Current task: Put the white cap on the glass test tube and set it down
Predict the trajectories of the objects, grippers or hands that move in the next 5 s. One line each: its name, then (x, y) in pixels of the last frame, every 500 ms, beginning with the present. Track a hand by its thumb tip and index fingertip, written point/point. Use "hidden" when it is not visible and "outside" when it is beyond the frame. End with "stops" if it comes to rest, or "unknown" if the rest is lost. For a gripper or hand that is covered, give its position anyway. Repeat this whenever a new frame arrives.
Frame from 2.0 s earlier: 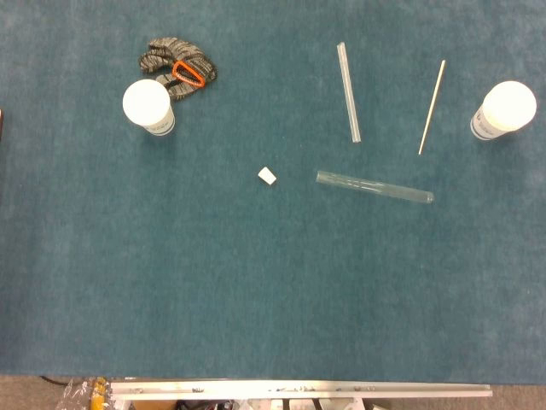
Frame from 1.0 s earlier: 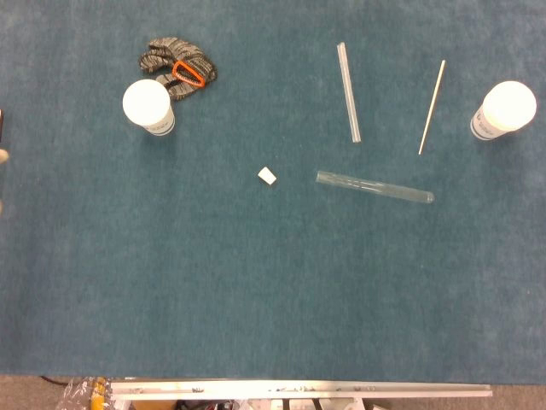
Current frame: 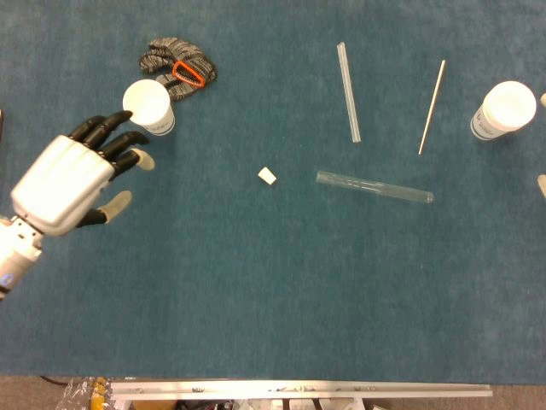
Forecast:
white cap: (267, 176) (267, 176) (267, 176) (267, 176) (267, 176) (267, 176) (267, 176) (267, 176) (270, 178) (273, 182) (276, 184)
left robot hand: (128, 195)/(151, 166) (177, 203)/(202, 170) (173, 200)/(196, 165) (191, 201)/(213, 167) (237, 191)/(234, 161) (264, 187)/(251, 162) (271, 186)/(257, 164) (271, 186)/(257, 166) (277, 193)/(262, 171) (282, 200)/(267, 176) (289, 207)/(274, 181)
right robot hand: (541, 179)/(543, 100) (543, 178)/(544, 100) (536, 181)/(533, 108) (538, 182)/(534, 109) (544, 180)/(541, 106) outside outside outside outside outside outside

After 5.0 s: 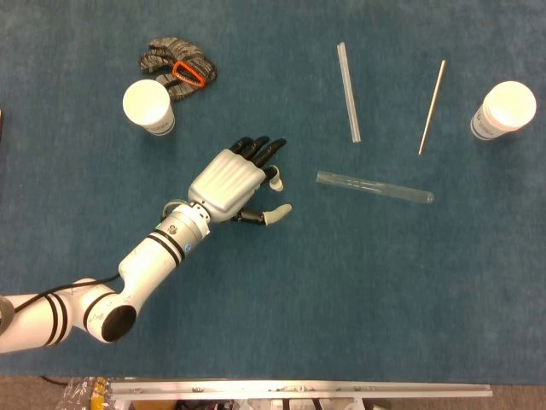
glass test tube: (375, 187) (375, 187) (375, 187) (375, 187) (375, 187) (375, 187) (375, 187) (375, 187) (374, 186) (370, 183) (373, 170)
left robot hand: (289, 207)/(274, 181) (294, 210)/(279, 184) (284, 202)/(270, 173) (214, 191)/(223, 138) (142, 184)/(167, 126) (145, 202)/(173, 147) (155, 214)/(186, 160) (156, 216)/(186, 163) (153, 216)/(183, 162) stops
right robot hand: outside outside outside outside (462, 179)/(448, 147) (407, 193)/(393, 163) (392, 194)/(381, 168) (379, 198)/(369, 175) (371, 196)/(364, 179) (366, 191)/(360, 176) (368, 178)/(361, 164)

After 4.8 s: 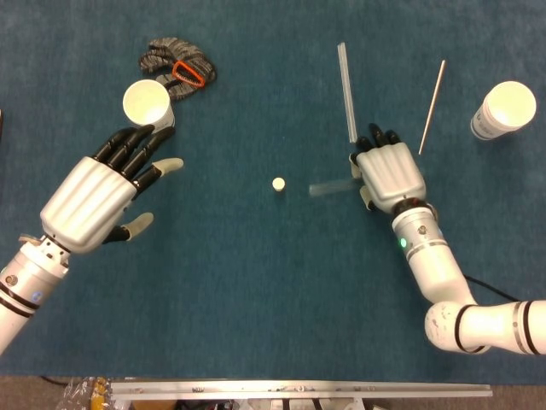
white cap: (278, 184) (278, 184) (278, 184) (278, 184) (278, 184) (278, 184) (278, 184) (278, 185) (279, 187) (274, 185) (231, 173)
glass test tube: (368, 182) (382, 152) (423, 112) (461, 89) (470, 89) (472, 90) (475, 89) (477, 88) (479, 88) (477, 89) (442, 103)
left robot hand: (151, 216)/(181, 162) (153, 215)/(181, 164) (185, 218)/(212, 174) (228, 214)/(251, 181) (252, 202)/(272, 175) (268, 195)/(283, 173) (269, 193)/(282, 175) (271, 193)/(282, 177) (274, 193)/(283, 179) (268, 190)/(277, 178) (224, 180)/(234, 165)
right robot hand: (363, 189)/(357, 176) (377, 161)/(369, 147) (418, 122)/(409, 104) (457, 99)/(449, 80) (467, 99)/(458, 79) (468, 99)/(460, 81) (472, 98)/(464, 80) (475, 97)/(466, 79) (477, 97)/(469, 79) (475, 99)/(466, 81) (441, 111)/(432, 94)

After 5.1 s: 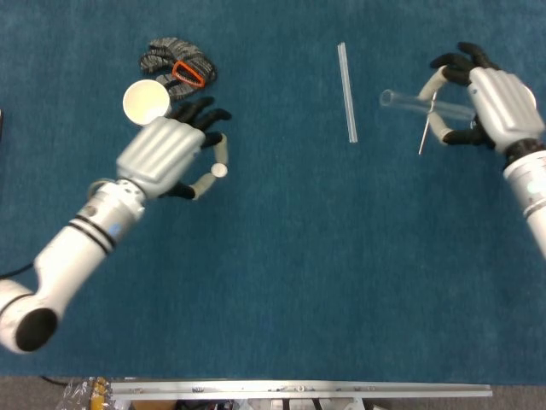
white cap: (219, 170) (174, 149) (162, 133) (170, 121) (186, 113) (200, 106) (212, 101) (222, 99) (227, 101) (231, 101) (233, 103)
glass test tube: (432, 107) (365, 133) (323, 150) (309, 149) (296, 137) (279, 130) (266, 127) (260, 126) stops
left robot hand: (212, 177)/(222, 162) (168, 157)/(176, 140) (155, 140)/(163, 122) (162, 127)/(169, 108) (178, 119)/(185, 100) (192, 112)/(199, 92) (204, 107)/(210, 87) (214, 105)/(221, 86) (219, 106)/(227, 87) (223, 107)/(231, 88) (225, 110)/(233, 92)
right robot hand: (432, 115)/(422, 97) (366, 142)/(355, 124) (327, 158)/(316, 141) (314, 157)/(303, 141) (300, 146)/(290, 129) (284, 139)/(275, 121) (270, 137)/(262, 119) (265, 136)/(257, 119) (265, 134)/(257, 118) (264, 132)/(256, 116) (260, 132)/(252, 114)

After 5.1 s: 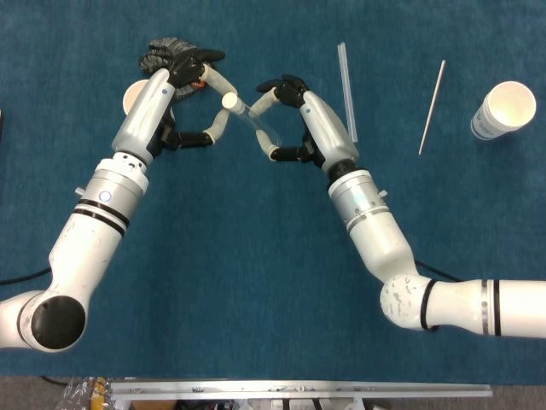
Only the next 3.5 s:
white cap: (234, 103) (226, 102) (229, 114) (249, 149) (254, 178) (242, 209) (238, 214) (234, 208)
glass test tube: (258, 123) (261, 122) (275, 126) (295, 147) (301, 168) (289, 191) (285, 189) (284, 180)
left robot hand: (225, 111)/(234, 92) (222, 116)/(232, 79) (200, 119)/(210, 72) (155, 108)/(167, 57) (122, 104)/(134, 51) (105, 105)/(117, 51) (107, 109)/(116, 58) (86, 115)/(95, 64)
right robot hand: (259, 132)/(252, 114) (263, 130)/(254, 114) (276, 133)/(265, 117) (302, 153)/(293, 138) (309, 173)/(300, 160) (295, 195)/(285, 184) (296, 201)/(277, 174) (349, 169)/(327, 127)

